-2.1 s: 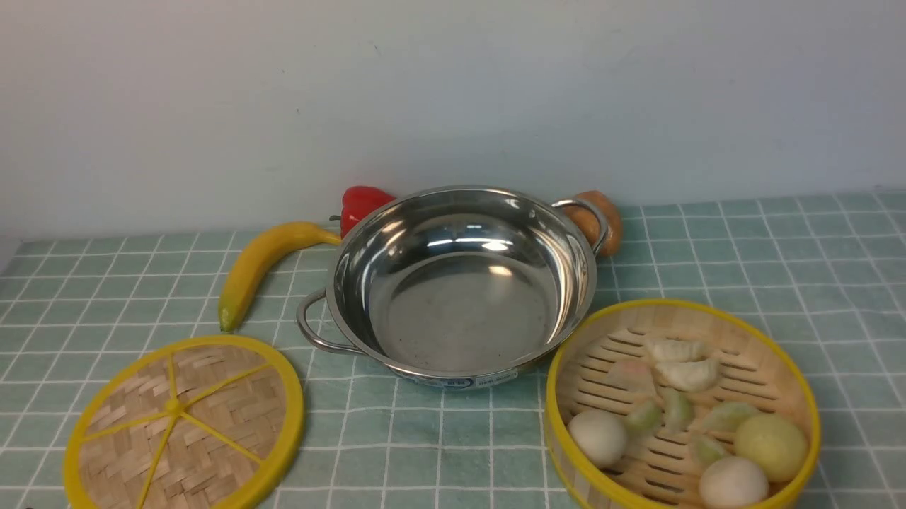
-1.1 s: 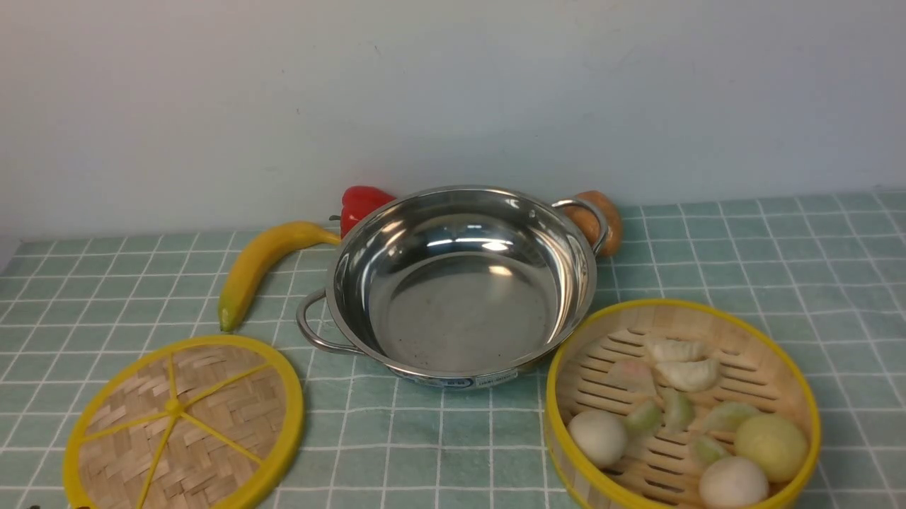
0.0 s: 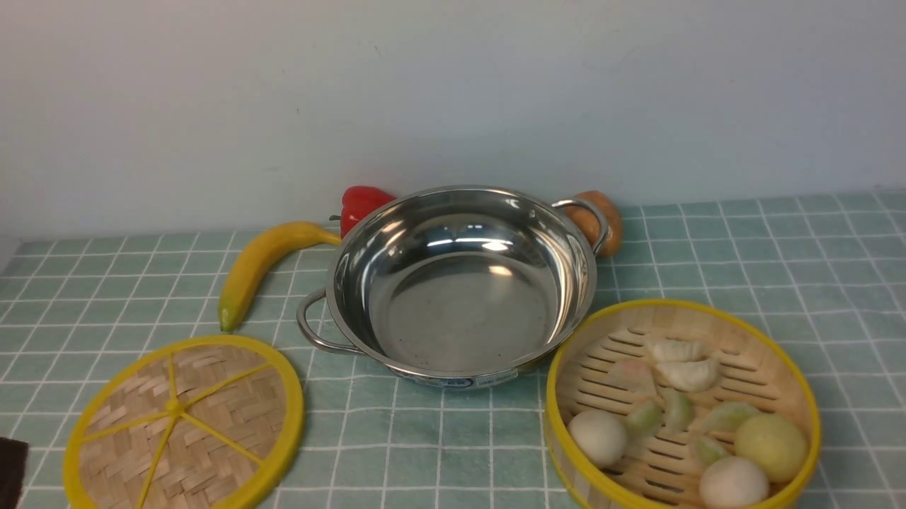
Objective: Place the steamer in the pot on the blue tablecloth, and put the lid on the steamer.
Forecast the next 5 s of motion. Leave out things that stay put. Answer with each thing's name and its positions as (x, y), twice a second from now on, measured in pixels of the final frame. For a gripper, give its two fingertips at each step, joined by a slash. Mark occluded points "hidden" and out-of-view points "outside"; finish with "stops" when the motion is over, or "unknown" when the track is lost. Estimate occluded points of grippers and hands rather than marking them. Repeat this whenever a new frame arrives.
yellow-rimmed bamboo steamer with food: (682, 416) (682, 416) (682, 416) (682, 416) (682, 416) (690, 422) (713, 376) (597, 279) (471, 214) (450, 223) (455, 248)
robot's left gripper: (11, 463)/(13, 445) outside (66, 315)/(105, 312) (105, 424)/(141, 424) (93, 424)/(129, 423) (92, 424)/(129, 423) (92, 426)/(129, 425) (96, 426)/(132, 425) (99, 418)/(135, 416) stops
robot's right gripper: outside outside outside (837, 388)/(868, 389) (802, 389)/(830, 391) (792, 398)/(802, 398) (831, 377)/(841, 376) (735, 200)/(745, 199) (550, 156)/(558, 155) (545, 200)/(553, 199) (550, 230)/(558, 229)

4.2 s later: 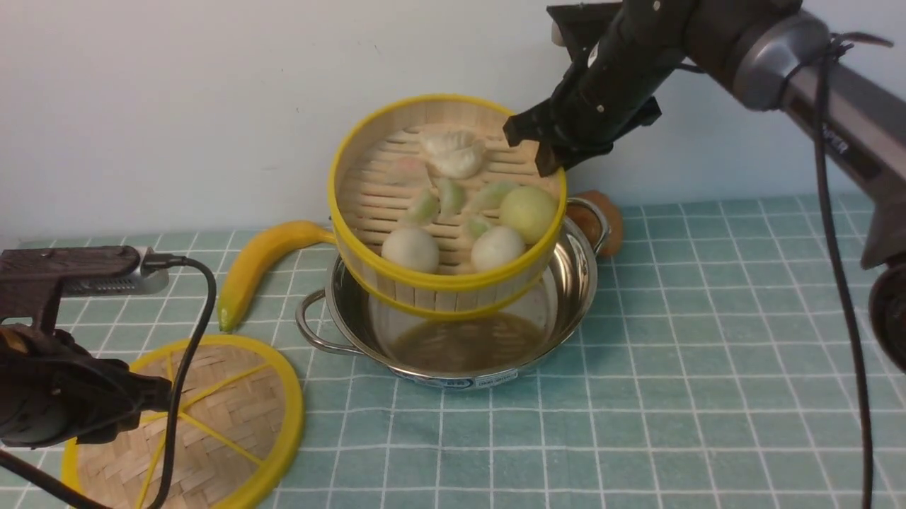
yellow-rimmed bamboo steamer with food: (447, 208) (452, 233) (457, 258) (462, 283) (462, 283) (462, 283) (462, 283) (462, 283) (462, 283) (493, 277) (493, 277)
yellow-rimmed woven bamboo lid: (184, 428) (184, 428) (184, 428) (184, 428) (184, 428) (184, 428) (184, 428) (184, 428) (156, 406) (343, 244) (433, 240)
two-handled steel pot: (459, 287) (459, 287) (459, 287) (459, 287) (459, 287) (459, 287) (459, 287) (459, 287) (459, 287) (490, 281) (490, 281)
robot's left gripper: (99, 417)/(135, 415) (99, 417)/(135, 415) (100, 410)/(136, 408) (100, 409)/(137, 408) (134, 389)/(167, 388) (172, 372)/(201, 371) (166, 392)/(196, 392) (172, 409)/(201, 408) (150, 371)/(166, 371) (342, 201)/(357, 204) (435, 210)/(449, 214)
robot's right gripper: (541, 169)/(549, 169) (549, 215)/(556, 214) (549, 248)/(556, 247) (542, 250)/(555, 249) (517, 176)/(561, 175) outside outside outside outside stops

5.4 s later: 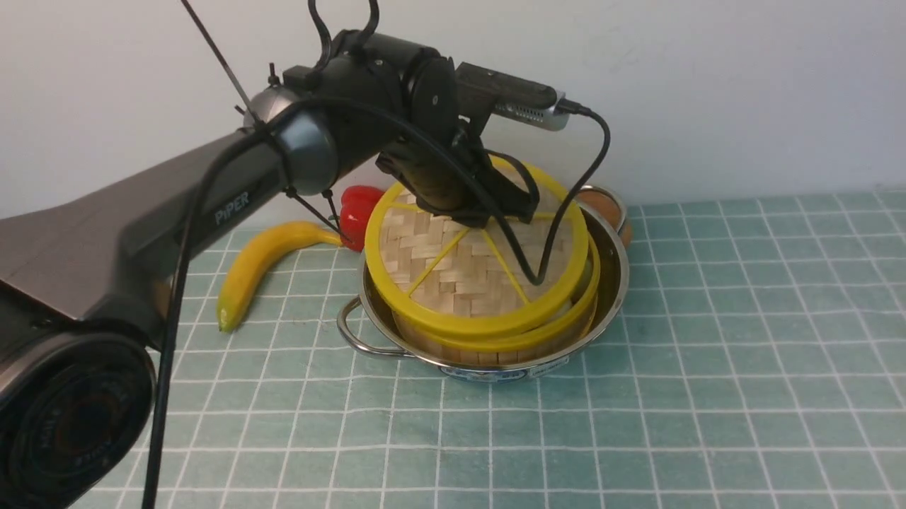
yellow-rimmed woven bamboo lid: (477, 247) (482, 253) (487, 259) (493, 264) stops
robot's left gripper: (472, 214)/(485, 219) (487, 227)/(500, 231) (489, 227)/(501, 232) (489, 227)/(501, 232) (488, 227)/(500, 231) (454, 205)/(500, 227) (385, 37)/(426, 54) outside (73, 322)/(73, 322) (48, 344)/(51, 346) outside

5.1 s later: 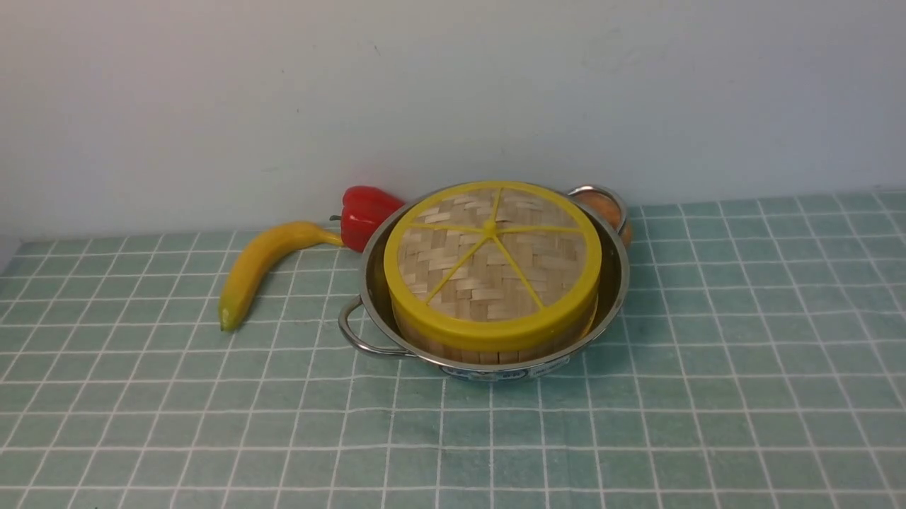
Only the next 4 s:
robot's left gripper: outside (18, 499)/(28, 499) (15, 499)/(31, 499) (12, 499)/(33, 499) (11, 499)/(35, 499) (9, 499)/(37, 499) stops

